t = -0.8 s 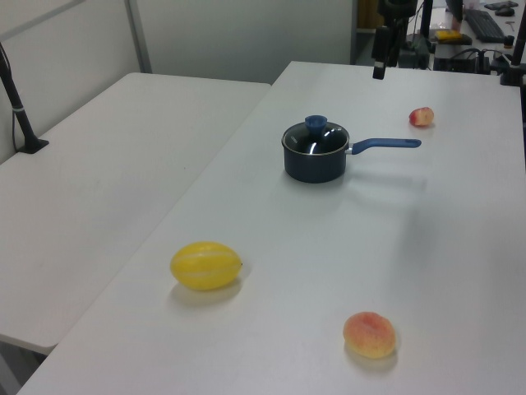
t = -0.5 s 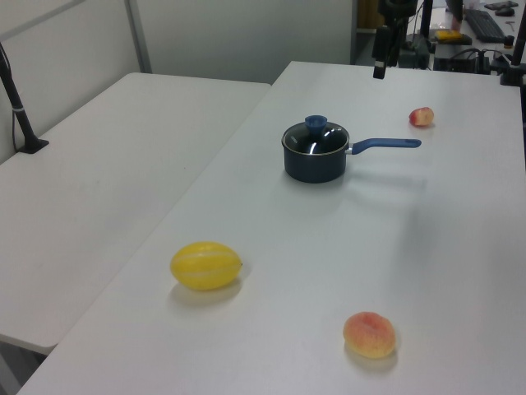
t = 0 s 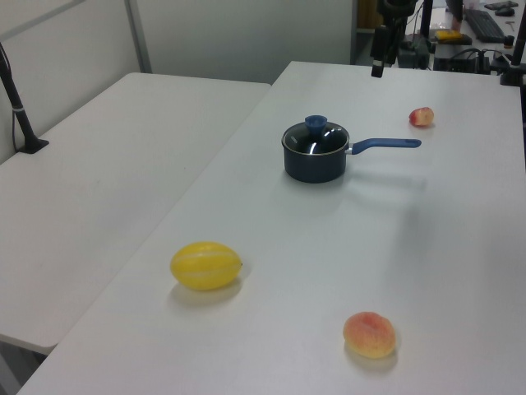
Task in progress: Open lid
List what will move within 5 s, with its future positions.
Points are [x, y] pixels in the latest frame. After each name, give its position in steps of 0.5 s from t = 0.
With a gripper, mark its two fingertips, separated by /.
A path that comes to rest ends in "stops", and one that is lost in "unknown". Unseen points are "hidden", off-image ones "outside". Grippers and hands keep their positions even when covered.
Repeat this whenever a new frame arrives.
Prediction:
glass lid with blue knob: [316, 137] [316, 137] [316, 137] [316, 137] [316, 137] [316, 137] [314, 138] [314, 138] [317, 123] [347, 114] [393, 116]
gripper: [388, 64]/[375, 77] [364, 66]/[350, 79] [345, 79]/[332, 96] [330, 89]/[319, 107] [322, 105]/[311, 123] [318, 114]/[307, 132] [316, 119]/[308, 135] [315, 121]/[308, 134] [315, 106]/[308, 119] [349, 81]/[342, 94] [387, 96]/[385, 111]

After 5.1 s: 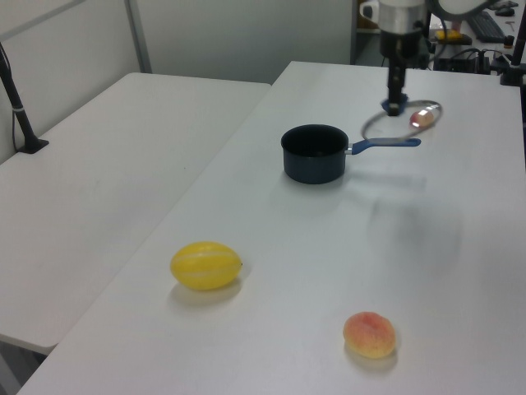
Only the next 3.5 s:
glass lid with blue knob: [401, 121] [444, 164] [436, 191] [415, 196] [411, 199] stops
gripper: [394, 102]/[392, 116] [432, 148]/[433, 163] [426, 173]/[427, 189] [409, 177]/[410, 192] [411, 175]/[411, 193] [414, 159]/[413, 182] [415, 106]/[409, 126] [417, 49]/[402, 64]

